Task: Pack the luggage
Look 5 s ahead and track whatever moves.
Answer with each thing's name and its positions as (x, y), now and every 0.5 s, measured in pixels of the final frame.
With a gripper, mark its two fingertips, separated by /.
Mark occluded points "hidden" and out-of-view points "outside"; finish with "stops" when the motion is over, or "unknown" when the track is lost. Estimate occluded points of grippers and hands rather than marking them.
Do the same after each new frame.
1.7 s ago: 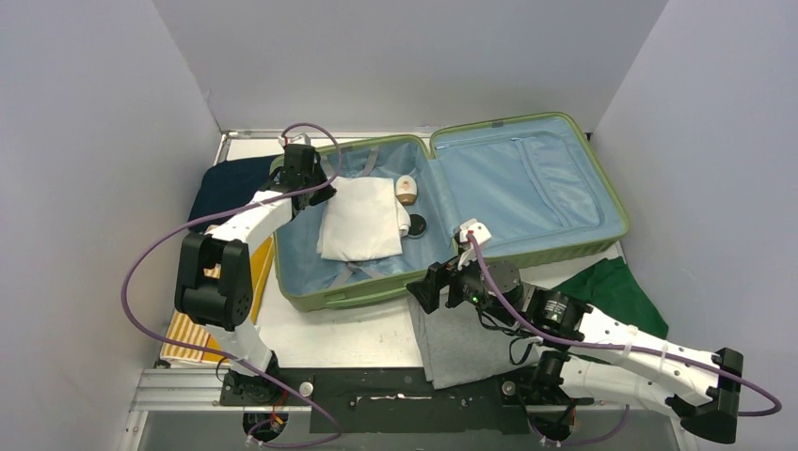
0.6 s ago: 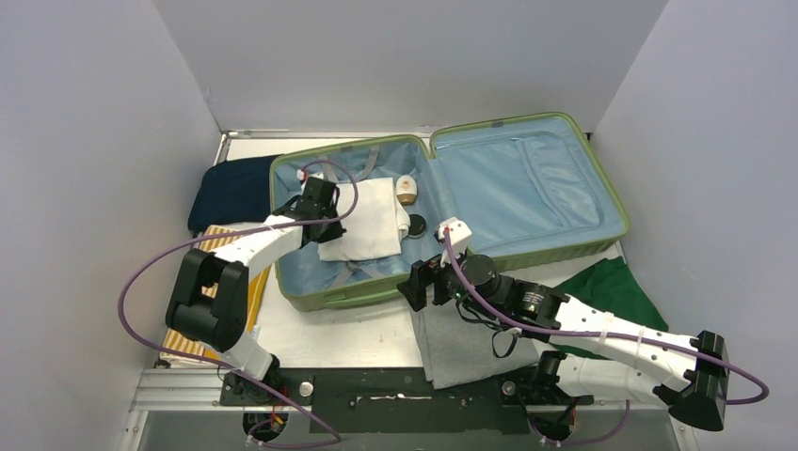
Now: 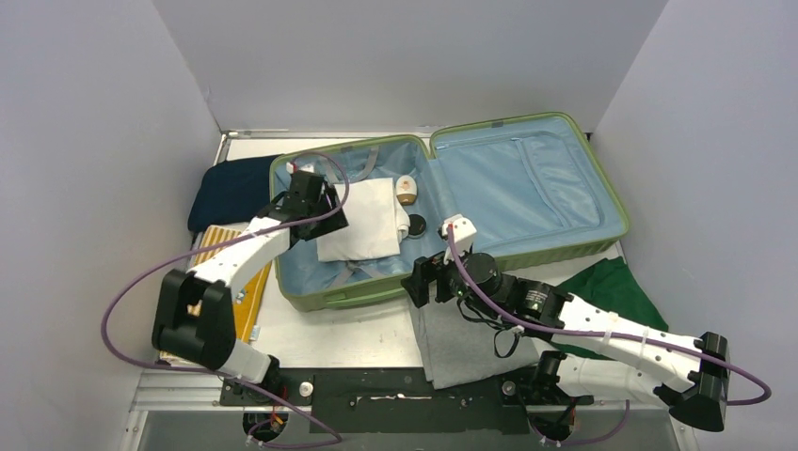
folded grey cloth: (474, 334) (474, 334) (474, 334) (474, 334) (474, 334) (463, 340) (440, 344) (434, 345) (446, 346) (438, 346) (408, 346)
robot's left gripper: (327, 229)/(345, 221) (315, 241)/(342, 232) (386, 312)/(421, 322) (417, 322)/(454, 326) (415, 333)/(441, 335) (415, 339)/(415, 339) (370, 353)/(389, 355) (368, 368)/(398, 369) (393, 367)/(413, 367) (411, 367)/(411, 367) (356, 363)/(356, 363)
robot's right gripper: (402, 280)/(431, 266) (429, 279)/(459, 269) (433, 276)/(464, 267) (449, 260)/(479, 254) (453, 263)/(481, 259) (452, 267)/(480, 263) (451, 270)/(479, 267) (446, 273)/(474, 269) (445, 273)/(473, 269) (447, 274)/(475, 270) (444, 280)/(472, 277)

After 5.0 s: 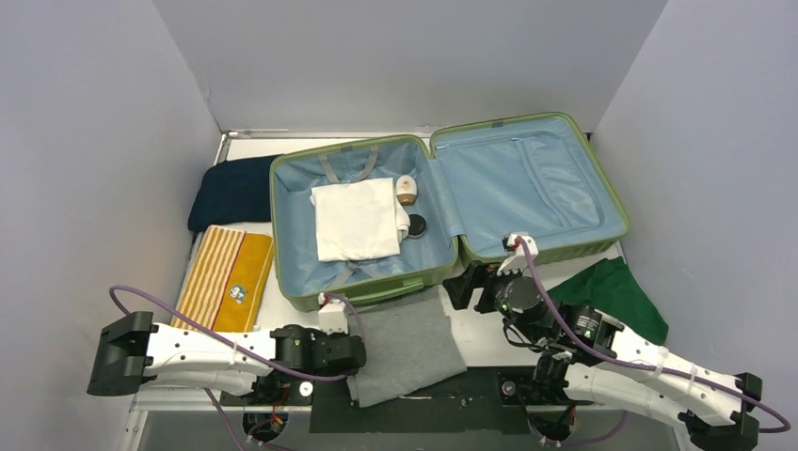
folded grey cloth: (403, 346) (400, 346) (400, 346) (401, 347) (401, 348) (402, 348) (404, 338) (398, 302) (381, 247) (366, 198) (365, 202)
robot's left gripper: (353, 364)/(353, 364) (349, 365)/(349, 365) (349, 365)/(349, 365) (335, 362)/(360, 362) (345, 359)/(372, 358) (367, 356)/(368, 356) (367, 346)/(368, 346) (369, 298)/(369, 298) (338, 217)/(339, 217) (327, 195)/(328, 194) (329, 200)/(330, 200)
robot's right gripper: (443, 282)/(472, 279) (443, 324)/(471, 325) (423, 329)/(440, 330) (433, 340)/(436, 340) (430, 340)/(443, 342) (432, 346)/(433, 346) (434, 326)/(435, 326) (420, 282)/(422, 282) (416, 202)/(418, 202) (397, 190)/(399, 190) (392, 189)/(393, 189)

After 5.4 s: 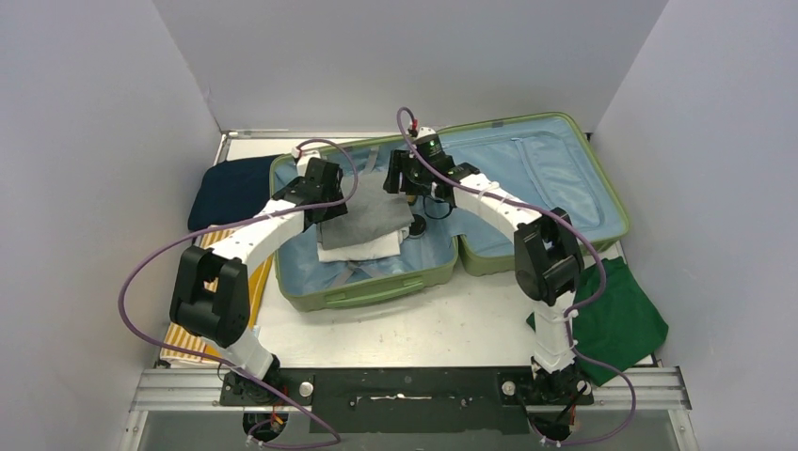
robot's left gripper: (316, 214)/(335, 208) (326, 189)/(337, 185) (336, 220)/(336, 220) (319, 183)/(336, 177) (296, 211)/(321, 191) (317, 202)/(320, 200) (332, 195)/(332, 194) (305, 200)/(333, 191) (339, 178)/(339, 178) (330, 206)/(330, 206) (322, 190)/(325, 188)
robot's right gripper: (385, 185)/(405, 186) (389, 191)/(394, 191) (403, 220)/(405, 221) (395, 210)/(411, 211) (385, 199)/(405, 197) (388, 215)/(405, 212) (390, 219)/(406, 216) (393, 224)/(409, 221) (395, 223)/(410, 221) (399, 223)/(414, 221) (402, 228)/(418, 225)

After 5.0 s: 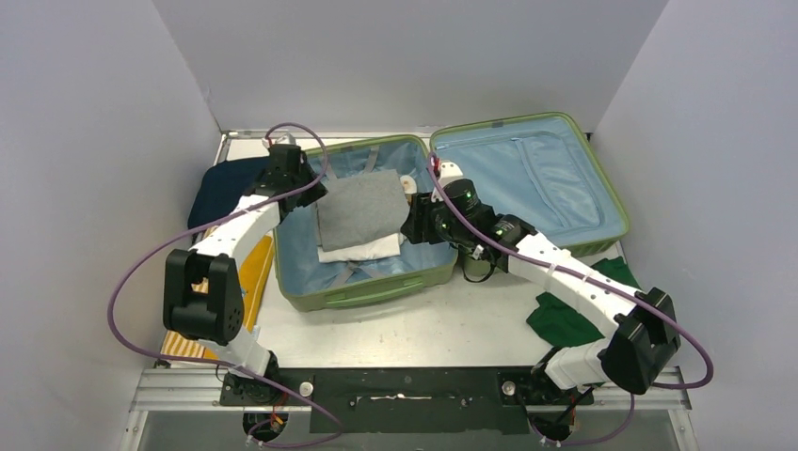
dark green cloth: (600, 318) (600, 318) (600, 318) (600, 318) (600, 318) (600, 318) (593, 318) (554, 321) (503, 332) (490, 334) (484, 335)
robot's left gripper: (322, 192)/(325, 190) (306, 215)/(314, 211) (281, 205)/(310, 196) (287, 220)/(316, 213) (292, 224)/(321, 216) (296, 224)/(324, 218) (298, 225)/(326, 218) (300, 225)/(328, 219) (300, 225)/(328, 219) (302, 236)/(332, 231) (374, 308)/(405, 313)
robot's right gripper: (402, 229)/(418, 226) (411, 223)/(429, 220) (464, 228)/(496, 229) (537, 245)/(565, 267) (534, 285)/(559, 313) (545, 299)/(566, 329) (542, 306)/(545, 310) (501, 325)/(503, 327) (434, 330)/(439, 333) (384, 302)/(415, 308) (452, 278)/(484, 281)

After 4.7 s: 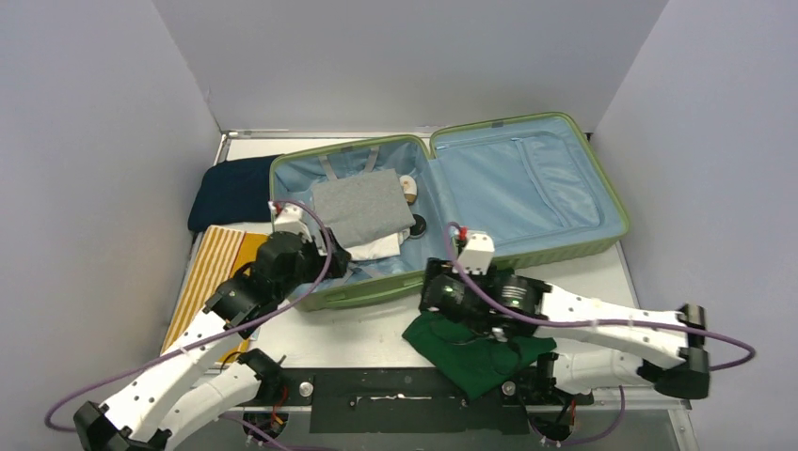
dark green cloth: (484, 335) (484, 335) (484, 335) (477, 339) (460, 344) (411, 349) (411, 349) (407, 351) (403, 355) (405, 348) (405, 317)
robot's left gripper: (322, 257)/(349, 254) (398, 330)/(433, 333) (435, 344)/(465, 340) (466, 340)/(466, 340) (413, 349)/(413, 349) (355, 347)/(371, 350) (381, 341)/(390, 342) (390, 351)/(391, 351) (394, 349)/(394, 349) (366, 340)/(380, 341) (344, 308)/(361, 307)
robot's right gripper: (424, 291)/(456, 294) (454, 265)/(487, 268) (458, 255)/(489, 259) (461, 260)/(490, 264) (460, 267)/(490, 270) (458, 291)/(488, 295) (443, 320)/(471, 322) (423, 336)/(446, 336) (413, 349)/(419, 349) (425, 341)/(425, 341) (414, 313)/(415, 312)

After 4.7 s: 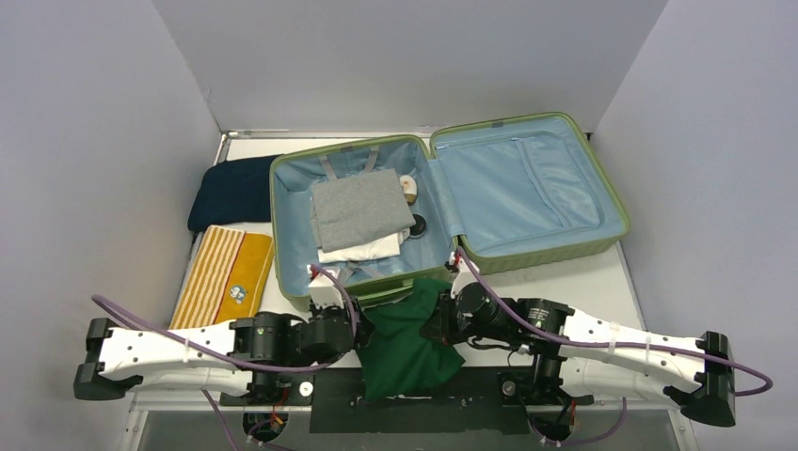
dark green cloth: (407, 341) (403, 295) (383, 246) (355, 194) (328, 165) (328, 186) (347, 198) (357, 205) (360, 208) stops
robot's left gripper: (359, 325)/(373, 326) (330, 292)/(348, 290) (289, 252)/(315, 248) (260, 243)/(294, 237) (244, 252)/(277, 242) (247, 258)/(278, 248) (258, 260)/(293, 251) (292, 262)/(330, 259) (302, 243)/(337, 237) (316, 246)/(344, 236) (313, 241)/(341, 229)
robot's right gripper: (421, 331)/(422, 331) (407, 290)/(408, 290) (390, 191)/(391, 191) (355, 149)/(356, 149) (326, 141)/(326, 141) (321, 157)/(321, 157) (365, 184)/(366, 184) (383, 193)/(397, 197) (400, 182)/(416, 184) (404, 206)/(418, 207) (404, 221)/(407, 221)

